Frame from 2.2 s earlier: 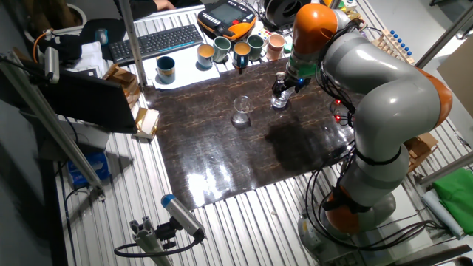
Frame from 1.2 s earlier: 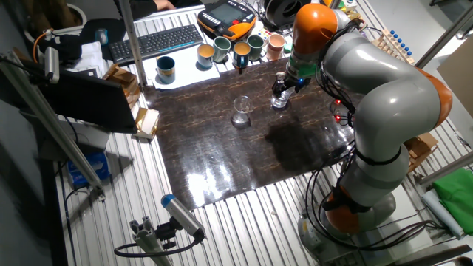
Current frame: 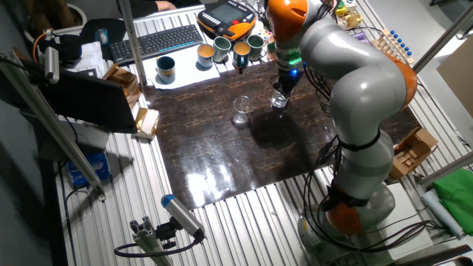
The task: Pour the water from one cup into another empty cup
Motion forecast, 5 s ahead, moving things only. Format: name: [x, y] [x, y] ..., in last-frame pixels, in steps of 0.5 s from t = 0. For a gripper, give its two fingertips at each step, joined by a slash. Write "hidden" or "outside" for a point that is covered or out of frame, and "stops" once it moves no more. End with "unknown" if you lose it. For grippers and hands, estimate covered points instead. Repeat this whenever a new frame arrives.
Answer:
gripper: [285, 95]/[285, 95] [285, 96]/[285, 96] [285, 95]/[285, 95] [285, 95]/[285, 95] [285, 95]/[285, 95] [285, 94]/[285, 94] [289, 84]/[289, 84] [290, 80]/[292, 79] [287, 80]/[295, 77] [286, 81]/[294, 79] [285, 83]/[292, 81]

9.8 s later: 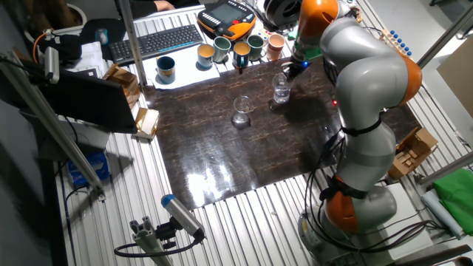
clear glass beaker: [282, 87] [278, 85] [275, 85] [272, 86] [271, 88] [271, 88] [272, 89] [271, 89] [270, 89] [268, 89] [265, 89]
gripper: [287, 80]/[288, 80] [284, 77]/[284, 77] [281, 77]/[281, 76] [278, 77]/[279, 77] [276, 80]/[277, 80] [276, 81]/[277, 80] [276, 81]/[277, 80] [276, 80]/[277, 80] [277, 80]/[277, 80] [273, 80]/[273, 80] [270, 80]/[270, 79]

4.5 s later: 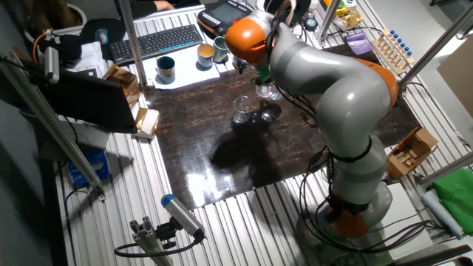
gripper: [272, 80]/[273, 80] [270, 80]/[270, 79] [267, 81]/[268, 80] [265, 82]/[266, 81] [264, 82]/[265, 81] [264, 82]/[264, 82] [263, 83]/[263, 82] stops

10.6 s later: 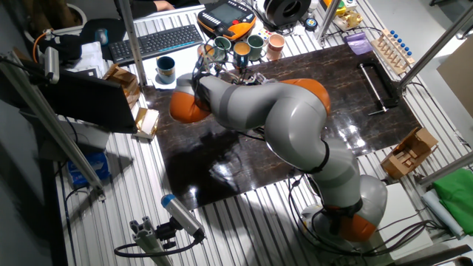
clear glass beaker: [262, 89] hidden hidden hidden [265, 95] [268, 97] [271, 100] [274, 100] [277, 101] stops
gripper: [258, 86]/[259, 86] [258, 86]/[259, 86] [260, 86]/[260, 85] [262, 86]/[262, 86] [267, 86]/[267, 86] [271, 87]/[271, 87] [275, 90]/[275, 90] [278, 93]/[279, 92] [282, 93]/[282, 92] stops

